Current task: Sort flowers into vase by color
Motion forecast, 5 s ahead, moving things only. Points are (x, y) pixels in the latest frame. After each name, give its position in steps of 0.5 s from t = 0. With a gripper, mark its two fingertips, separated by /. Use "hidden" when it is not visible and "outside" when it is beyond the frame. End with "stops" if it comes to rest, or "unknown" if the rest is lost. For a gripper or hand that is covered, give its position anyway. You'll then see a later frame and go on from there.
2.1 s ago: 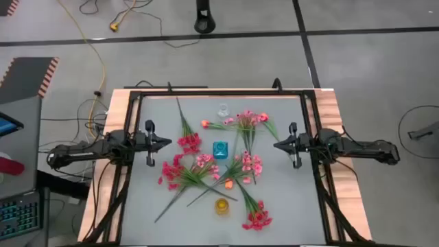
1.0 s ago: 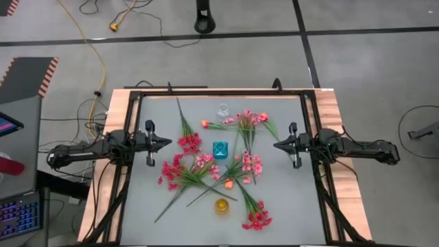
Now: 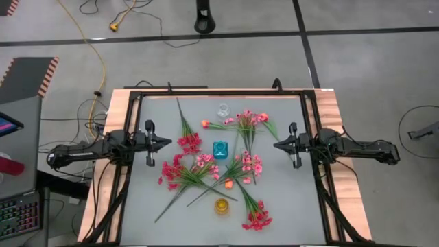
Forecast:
pink flower bunch: (237, 172) (237, 172) (237, 172) (237, 172) (237, 172) (237, 172) (237, 172) (237, 172) (237, 172) (237, 172) (243, 159)
robot's left gripper: (172, 142)/(172, 142) (171, 137)/(171, 137) (170, 131)/(170, 136) (185, 134)/(186, 142) (205, 153)/(205, 161) (203, 175)/(202, 183) (195, 194)/(195, 201) (194, 195)/(196, 202) (195, 193)/(197, 200) (197, 197)/(198, 203) (198, 200)/(198, 200)

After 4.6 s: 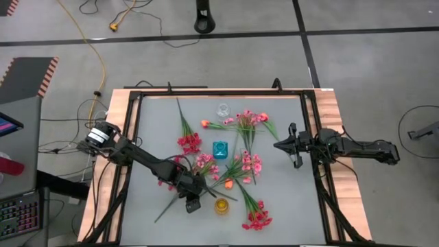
pink flower bunch: (237, 172) (244, 155) (250, 138) (250, 108) (245, 75) (243, 71) (246, 75) (246, 74) (245, 76) stops
robot's left gripper: (197, 197)/(198, 202) (197, 199)/(197, 199) (205, 177)/(205, 177) (219, 135)/(219, 135) (226, 106)/(226, 106) (227, 100)/(227, 100) stops
robot's right gripper: (274, 146)/(274, 145) (274, 146)/(274, 145) (275, 145)/(274, 144) (277, 135)/(277, 134) (279, 127)/(279, 126) (274, 121)/(275, 121) (270, 113)/(270, 112) (251, 102)/(256, 95) (230, 93)/(236, 85) (227, 89)/(230, 85) (230, 86)/(230, 86)

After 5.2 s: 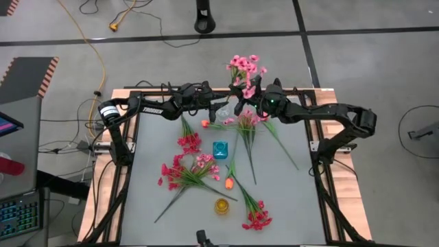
pink flower bunch: (243, 78) (242, 79) (239, 80) (235, 81) (236, 84) (240, 82) (244, 78) stops
robot's left gripper: (226, 96)/(228, 102) (225, 94)/(227, 100) (219, 95)/(220, 101) (209, 95)/(211, 102) stops
robot's right gripper: (229, 87)/(230, 87) (228, 88)/(229, 88) (228, 89)/(229, 89) (223, 93)/(224, 93) (224, 95)/(226, 92) (230, 102)/(235, 95) (238, 114)/(242, 107) (245, 125)/(249, 117) (239, 135)/(240, 126) (234, 133)/(235, 126) (235, 132)/(236, 128)

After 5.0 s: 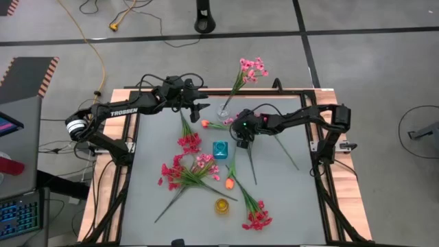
orange tulip: (221, 127) (221, 127) (221, 126) (220, 115) (217, 107) (214, 99) (211, 95) (206, 104) (203, 113) (201, 122) (199, 130)
robot's left gripper: (208, 98)/(209, 104) (208, 98)/(209, 105) (208, 98)/(209, 105) (206, 95)/(208, 102) (192, 87)/(194, 94) (203, 101)/(203, 110) (214, 107)/(214, 116) (217, 110)/(216, 119) (217, 115)/(217, 118) (217, 117)/(217, 117) (217, 136)/(217, 136)
robot's right gripper: (235, 132)/(236, 128) (235, 132)/(236, 129) (235, 130)/(235, 130) (235, 122)/(236, 121) (241, 110)/(241, 110) (234, 101)/(234, 101) (221, 109)/(221, 109) (218, 118)/(218, 117) (218, 117)/(218, 117) (217, 119)/(218, 117) (226, 128)/(226, 119)

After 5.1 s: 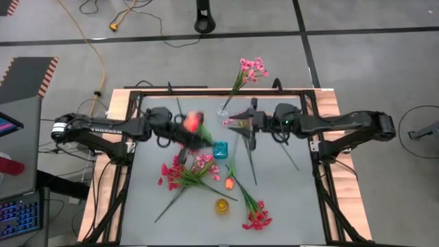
orange tulip: (199, 132) (199, 157) (201, 170) (206, 175) (209, 178) (217, 181) (220, 180) stops
red flower bunch: (187, 178) (187, 178) (187, 178) (187, 178) (187, 178) (187, 178) (187, 178) (187, 178) (186, 177) (185, 175) (182, 166)
robot's left gripper: (216, 146)/(216, 146) (211, 174)/(211, 174) (208, 182)/(208, 183) (213, 187)/(213, 187) (212, 188)/(212, 191) (208, 186)/(205, 195) (198, 178)/(196, 187) (198, 177)/(196, 185) (196, 179)/(194, 185) (194, 180)/(194, 181) (190, 172)/(190, 172)

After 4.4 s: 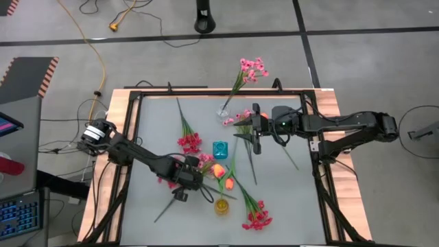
red flower bunch: (186, 176) (183, 168) (180, 159) (178, 146) (179, 126) (186, 119) (194, 116) (203, 115) (212, 114) (220, 116) (225, 116)
robot's left gripper: (195, 180)/(194, 182) (191, 174)/(191, 174) (187, 166)/(187, 166) (186, 147)/(186, 147) (191, 129)/(191, 129) (197, 123)/(197, 123) (207, 124)/(207, 124) (208, 123)/(207, 123) (223, 125)/(222, 125) (226, 127)/(226, 127) (232, 129)/(231, 129)
robot's right gripper: (234, 134)/(235, 125) (234, 134)/(235, 125) (234, 134)/(235, 125) (234, 128)/(236, 120) (235, 131)/(235, 123) (236, 130)/(234, 122) (236, 131)/(235, 124) (236, 130)/(235, 122) (236, 128)/(234, 121) (237, 135)/(235, 129) (238, 143)/(235, 137)

